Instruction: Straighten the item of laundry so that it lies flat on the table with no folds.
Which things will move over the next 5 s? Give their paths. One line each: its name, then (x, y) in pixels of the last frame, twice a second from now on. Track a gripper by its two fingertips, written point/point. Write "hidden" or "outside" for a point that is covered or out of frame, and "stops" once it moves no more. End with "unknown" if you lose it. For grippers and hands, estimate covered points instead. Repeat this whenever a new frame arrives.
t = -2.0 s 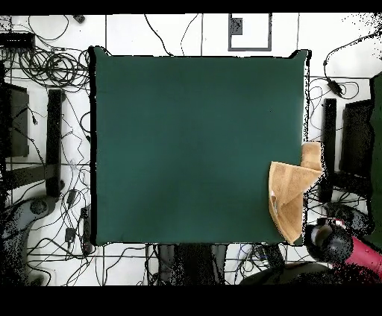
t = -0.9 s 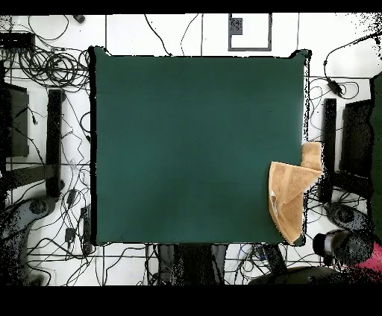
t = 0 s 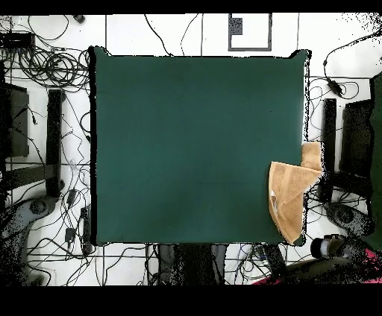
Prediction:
gripper: (333, 246)/(332, 257) (341, 251)/(339, 262) (349, 254)/(346, 265) (352, 272)/(349, 283) (362, 298)/(359, 310) (372, 313)/outside (367, 295)/(367, 308) (355, 273)/(356, 285) (335, 258)/(337, 270) (315, 251)/(316, 263) (301, 245)/(302, 256)

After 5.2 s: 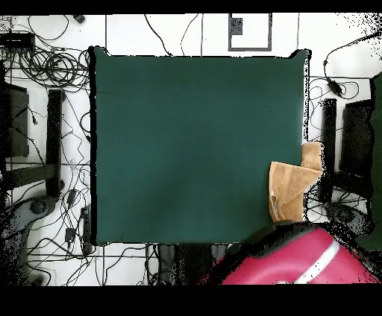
gripper: (297, 240)/(297, 251) (299, 236)/(297, 246) (300, 236)/(298, 246) (302, 238)/(300, 248) (303, 238)/(301, 248) (304, 238)/(302, 248) (309, 236)/(306, 246) (314, 233)/(311, 243) (317, 233)/(314, 243) (316, 241)/(316, 241) (316, 241)/(316, 241)

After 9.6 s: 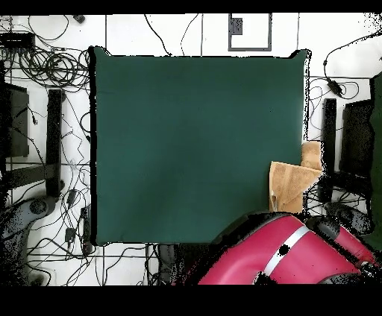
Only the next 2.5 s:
gripper: (320, 242)/(320, 242) (320, 242)/(320, 242) (325, 252)/(325, 252) (346, 299)/(346, 299) outside outside

